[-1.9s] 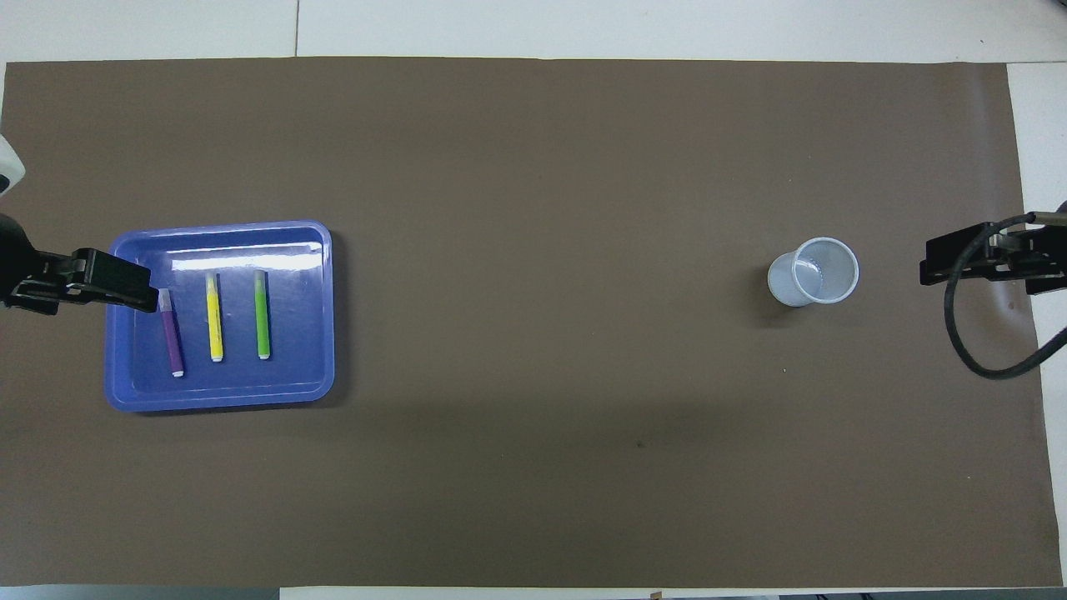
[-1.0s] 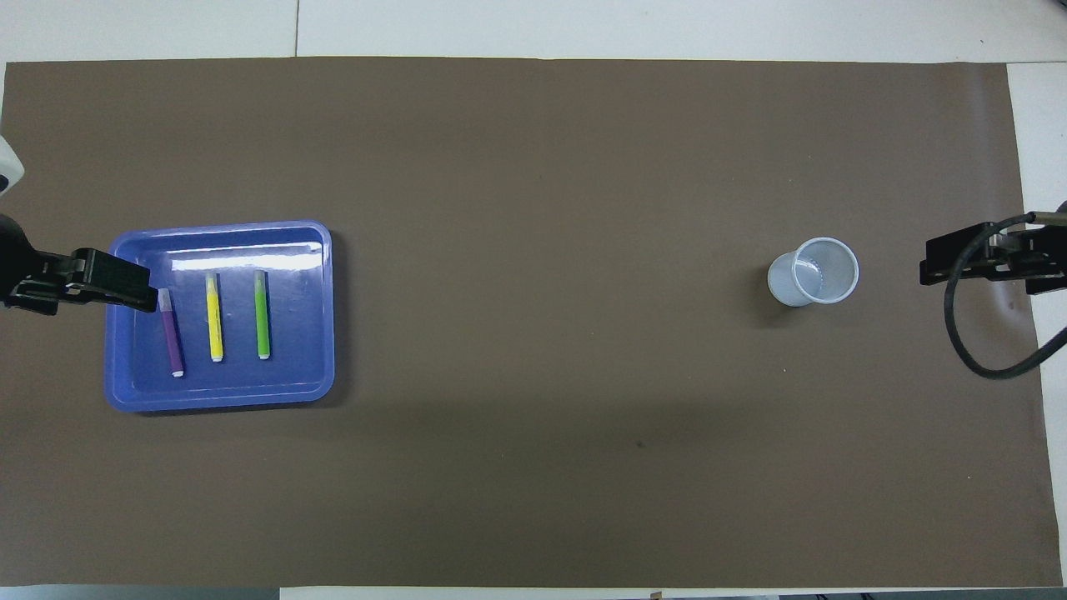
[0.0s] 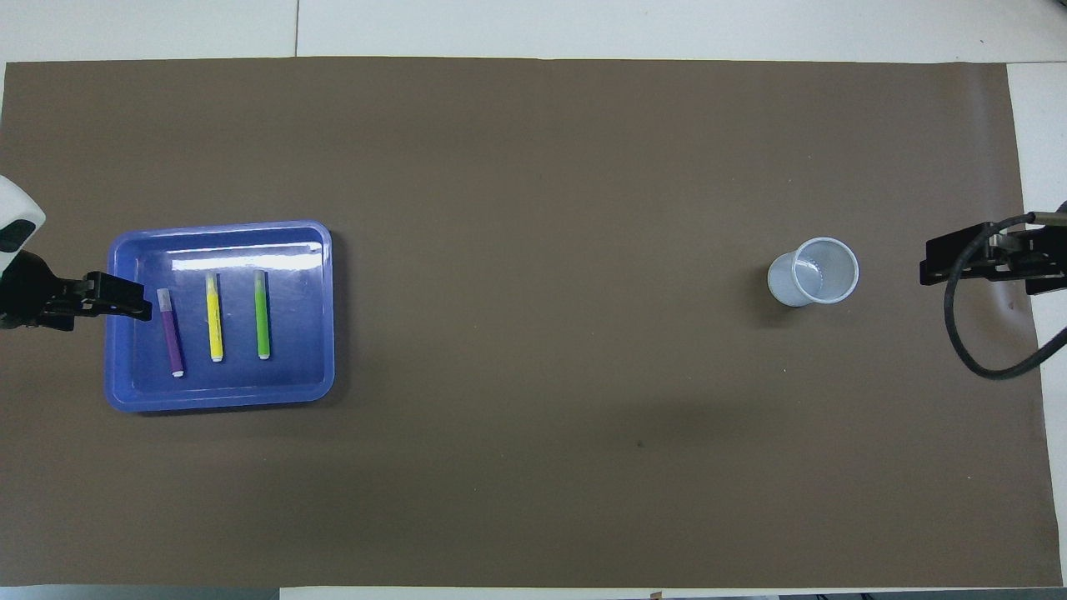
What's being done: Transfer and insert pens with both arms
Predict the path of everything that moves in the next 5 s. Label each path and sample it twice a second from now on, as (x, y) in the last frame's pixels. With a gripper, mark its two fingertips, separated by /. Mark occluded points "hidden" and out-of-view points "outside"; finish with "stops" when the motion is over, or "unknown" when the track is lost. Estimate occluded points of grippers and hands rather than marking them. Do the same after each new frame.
purple pen: (172, 332) (172, 332) (172, 332) (172, 332) (172, 332) (172, 331) (161, 320) (182, 297) (278, 263) (413, 267) (498, 274)
robot's left gripper: (143, 309)/(69, 319) (168, 316)/(107, 327) (182, 313)/(128, 328) (185, 312)/(140, 325) (182, 314)/(151, 323) (172, 313)/(162, 316) (163, 302)/(154, 305) (176, 274)/(166, 280) (268, 238)/(262, 252) (402, 260)/(399, 277) (490, 276)/(490, 293)
robot's right gripper: (1030, 282)/(929, 274) (1030, 282)/(929, 274) (1030, 283)/(929, 274) (1025, 283)/(924, 276) (1019, 283)/(918, 277) (1003, 282)/(905, 273) (985, 288)/(892, 270) (948, 291)/(864, 258) (822, 286)/(769, 211) (690, 286)/(662, 195) (623, 296)/(599, 202)

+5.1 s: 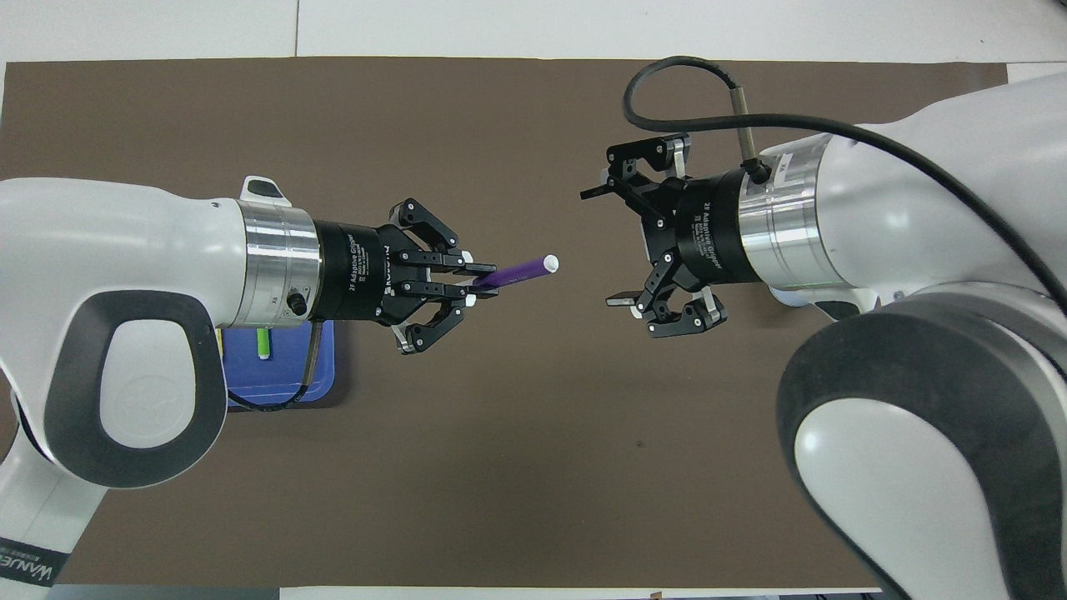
purple pen: (510, 275) (516, 261) (520, 263) (519, 262) (516, 258) (514, 255) (543, 244) (671, 253) (793, 247) (846, 254) (842, 268)
robot's left gripper: (489, 271)/(491, 287) (495, 260)/(498, 276) (499, 264)/(502, 279) (499, 263)/(502, 279) (495, 257)/(499, 273) (494, 255)/(497, 273) (482, 224)/(499, 309) (456, 209)/(474, 297) (349, 223)/(347, 309) (240, 283)/(196, 342) (208, 286)/(148, 302)
robot's right gripper: (614, 297)/(590, 202) (572, 308)/(546, 215) (563, 295)/(541, 213) (555, 280)/(535, 208) (543, 259)/(537, 235) (543, 259)/(537, 238) (560, 243)/(555, 224) (679, 247)/(668, 233) (837, 236)/(821, 229) (882, 244)/(867, 239) (868, 261)/(854, 258)

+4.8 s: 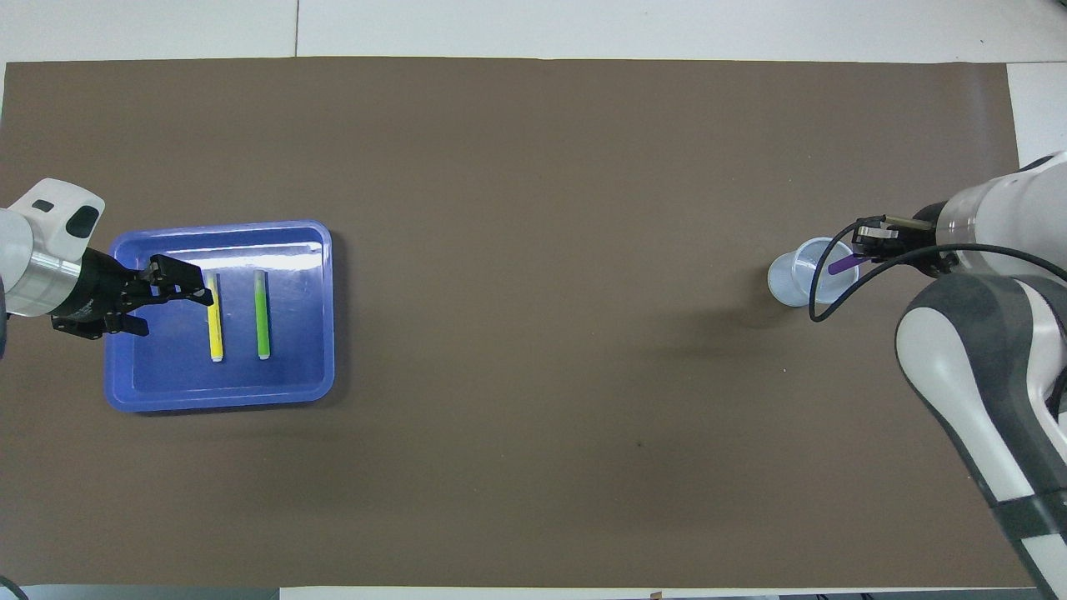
purple pen: (845, 263) (838, 275) (828, 280) (823, 272) (819, 264) (812, 265) stops
yellow pen: (213, 317) (213, 317) (213, 317) (213, 317) (213, 317) (207, 318) (183, 312) (221, 296) (317, 270) (433, 269) (546, 292)
robot's left gripper: (206, 296)/(146, 325) (219, 285)/(163, 291) (221, 301)/(168, 299) (225, 301)/(180, 299) (221, 302)/(191, 301) (212, 302)/(202, 302) (186, 294)/(175, 295) (220, 276)/(210, 283) (317, 256)/(311, 269) (425, 260)/(422, 276) (536, 284)/(536, 300)
robot's right gripper: (876, 253)/(861, 250) (864, 269)/(851, 267) (854, 272)/(841, 270) (875, 265)/(816, 255) (914, 240)/(839, 228) (984, 240)/(895, 226) (1010, 270)/(916, 262) (1011, 271)/(917, 262) (1006, 269)/(912, 262) (989, 264)/(897, 257) (862, 242)/(784, 215)

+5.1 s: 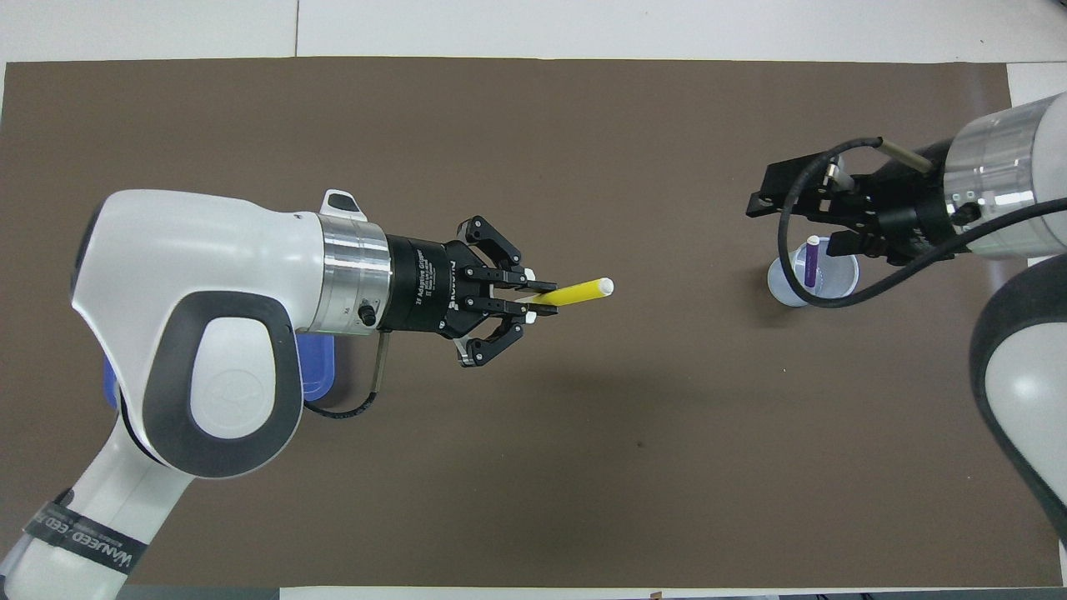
yellow pen: (565, 297) (570, 296) (570, 287) (570, 283) (568, 282) (566, 280) (621, 266) (746, 249) (815, 262) (823, 276) (819, 281)
robot's left gripper: (550, 288)/(550, 304) (555, 291)/(557, 306) (555, 282)/(557, 298) (554, 279)/(557, 294) (554, 276)/(556, 292) (554, 275)/(557, 290) (537, 235)/(556, 314) (444, 211)/(462, 292) (315, 225)/(310, 302) (249, 259)/(214, 316) (234, 290)/(175, 305)
robot's right gripper: (829, 244)/(754, 210) (708, 272)/(639, 220) (657, 295)/(586, 246) (632, 302)/(560, 257) (609, 284)/(570, 258) (594, 273)/(580, 264) (626, 261)/(612, 254) (782, 229)/(767, 227) (849, 236)/(834, 238) (845, 260)/(831, 263) (828, 273)/(812, 276)

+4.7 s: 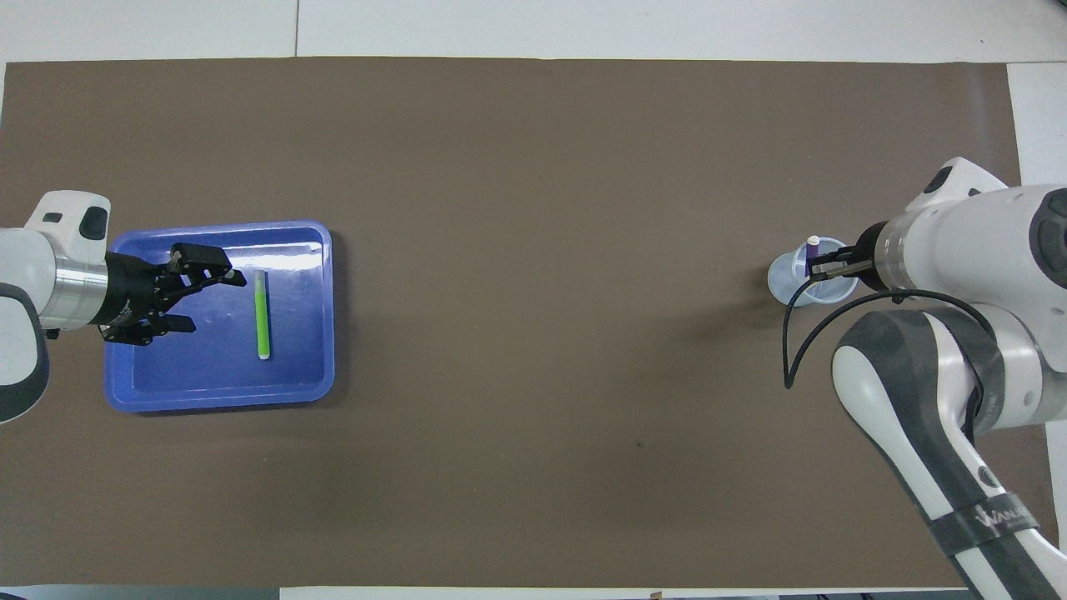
green pen: (262, 315) (262, 315) (262, 315) (262, 315) (262, 315) (260, 315) (254, 313) (229, 298) (284, 282) (371, 266) (521, 288)
robot's left gripper: (238, 277)/(191, 319) (250, 291)/(191, 298) (279, 298)/(222, 296) (279, 300)/(234, 297) (279, 300)/(240, 298) (266, 300)/(256, 300) (259, 300)/(249, 300) (233, 279)/(222, 281) (283, 264)/(275, 274) (371, 255)/(367, 270) (512, 278)/(510, 294)
robot's right gripper: (838, 260)/(825, 263) (830, 274)/(809, 278) (866, 251)/(797, 266) (945, 224)/(863, 236) (975, 216)/(886, 227) (984, 211)/(891, 219) (1003, 219)/(905, 224) (1005, 230)/(907, 232) (1021, 241)/(922, 241) (1008, 248)/(912, 246) (904, 252)/(820, 240)

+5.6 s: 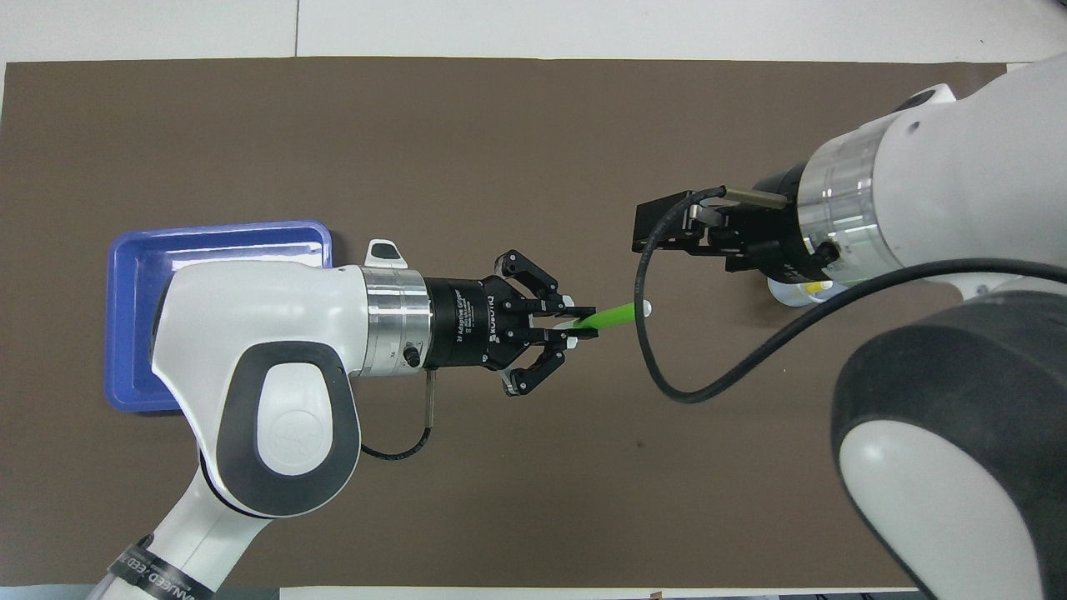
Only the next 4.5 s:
green pen: (605, 318) (608, 316) (603, 310) (599, 305) (616, 301) (743, 276) (825, 256) (839, 262) (833, 271) (829, 273)
robot's left gripper: (591, 311)/(592, 327) (594, 311)/(597, 327) (593, 302)/(596, 317) (590, 295)/(594, 311) (597, 277)/(609, 320) (566, 246)/(594, 329) (467, 251)/(463, 332) (403, 277)/(358, 342) (301, 250)/(238, 298) (168, 292)/(75, 309)
robot's right gripper: (728, 260)/(643, 243) (681, 291)/(598, 281) (655, 301)/(586, 294) (624, 284)/(608, 282) (643, 281)/(626, 280) (763, 255)/(747, 257) (858, 227)/(843, 231) (873, 227)/(858, 233) (860, 245)/(846, 250) (860, 246)/(843, 252)

